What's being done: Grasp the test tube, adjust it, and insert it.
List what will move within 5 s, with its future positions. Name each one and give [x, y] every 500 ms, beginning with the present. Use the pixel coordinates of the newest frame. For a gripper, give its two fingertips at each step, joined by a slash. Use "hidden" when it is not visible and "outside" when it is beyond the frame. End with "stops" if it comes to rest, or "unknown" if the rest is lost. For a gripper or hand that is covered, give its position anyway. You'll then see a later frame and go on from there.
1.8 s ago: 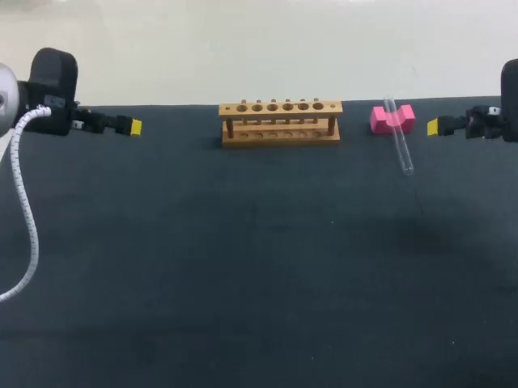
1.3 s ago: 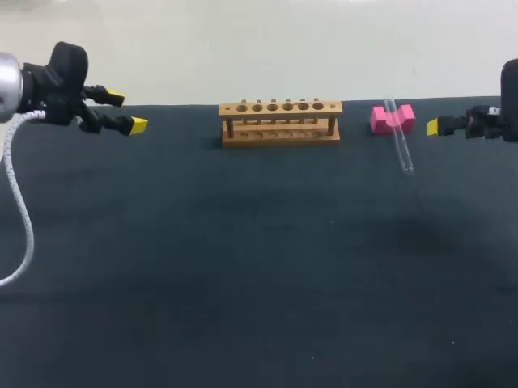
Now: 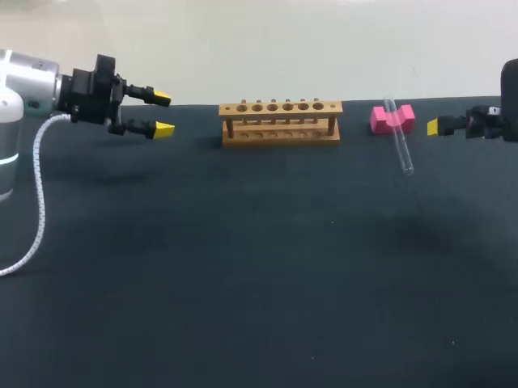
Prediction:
robot's right gripper: [430, 132]/[467, 135] [430, 132]/[467, 135] [431, 132]/[467, 135] [419, 125]/[456, 125] [411, 126]/[451, 126] [399, 117]/[441, 118] [394, 120]/[437, 124] [393, 120]/[438, 124] [389, 120]/[434, 125] [386, 127]/[431, 130] [385, 133]/[429, 134]

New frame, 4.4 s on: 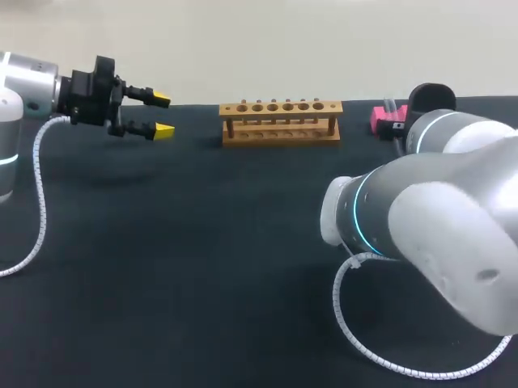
clear glass test tube: [399, 136] [399, 136] [399, 136] [399, 136] [399, 136] [399, 136] [399, 136] [400, 136] [401, 133] [399, 127] [389, 118]
robot's right gripper: [386, 128]/[432, 131] [384, 131]/[429, 133] [386, 137]/[429, 137] [383, 137]/[425, 136] [381, 139]/[422, 137] [380, 140]/[420, 138] [381, 139]/[415, 136] [394, 138]/[403, 138] [397, 136]/[406, 136] [391, 123]/[401, 123] [375, 113]/[385, 113]

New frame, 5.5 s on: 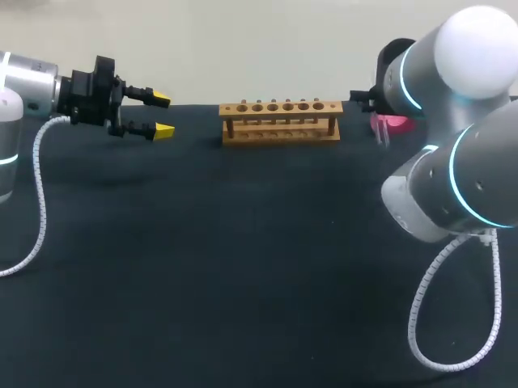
clear glass test tube: [379, 109] [365, 105] [352, 102] [329, 103] [312, 111] [298, 121] [298, 123] [298, 125] [297, 130] [298, 138] [298, 141]
robot's right gripper: [370, 110]/[381, 111] [371, 109]/[381, 110] [346, 105]/[357, 106] [322, 104]/[332, 105] [302, 109]/[312, 110] [292, 122]/[303, 123] [292, 127]/[302, 128] [292, 128]/[302, 129] [291, 131]/[301, 131] [291, 134]/[300, 135] [291, 136]/[301, 136]

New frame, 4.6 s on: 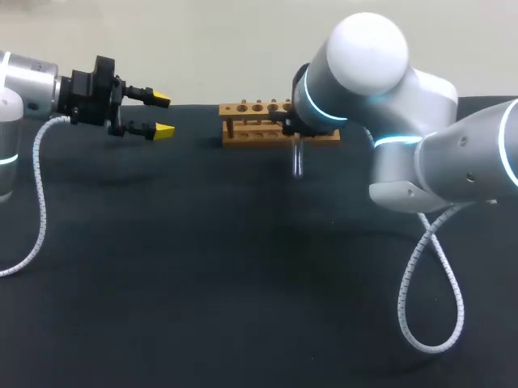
clear glass test tube: [298, 139] [298, 141] [298, 140] [299, 132] [307, 124] [319, 121] [323, 123] [324, 123] [324, 122] [323, 117] [320, 113]
robot's right gripper: [291, 135]/[301, 136] [291, 136]/[301, 137] [291, 136]/[301, 137] [292, 128]/[302, 129] [301, 118]/[311, 119] [312, 114]/[323, 115] [317, 116]/[329, 117] stops

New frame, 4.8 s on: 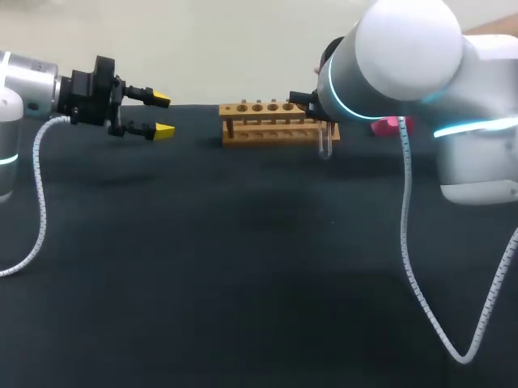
clear glass test tube: [323, 112] [315, 116] [307, 120] [301, 121] [302, 124] [302, 129] [302, 136] [301, 141] [299, 139] [304, 129] [310, 125]
robot's right gripper: [317, 116]/[329, 118] [314, 116]/[325, 117] [300, 121]/[311, 121] [296, 125]/[307, 125] [298, 126]/[308, 126] [298, 128]/[308, 128] [298, 134]/[308, 134] [296, 135]/[306, 135] [293, 135]/[303, 136] [300, 123]/[310, 125] [306, 119]/[318, 120]

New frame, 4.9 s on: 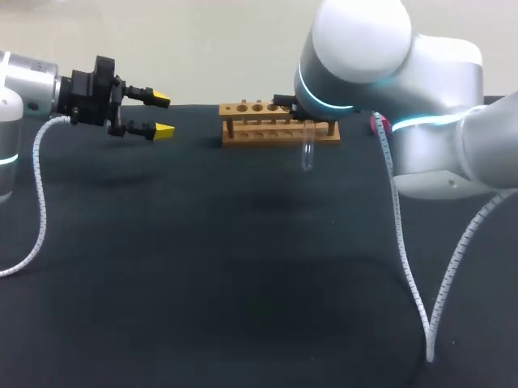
clear glass test tube: [310, 125] [312, 123] [314, 121] [319, 90] [318, 67] [311, 55] [307, 49] [307, 49] [308, 54] [308, 60] [305, 68]
robot's right gripper: [305, 119]/[316, 120] [307, 118]/[319, 119] [309, 116]/[320, 117] [307, 98]/[319, 100] [310, 81]/[321, 82] [307, 62]/[319, 63] [302, 59]/[313, 59] [303, 58]/[314, 58] [305, 59]/[316, 60] [305, 65]/[316, 66] [302, 73]/[312, 74]

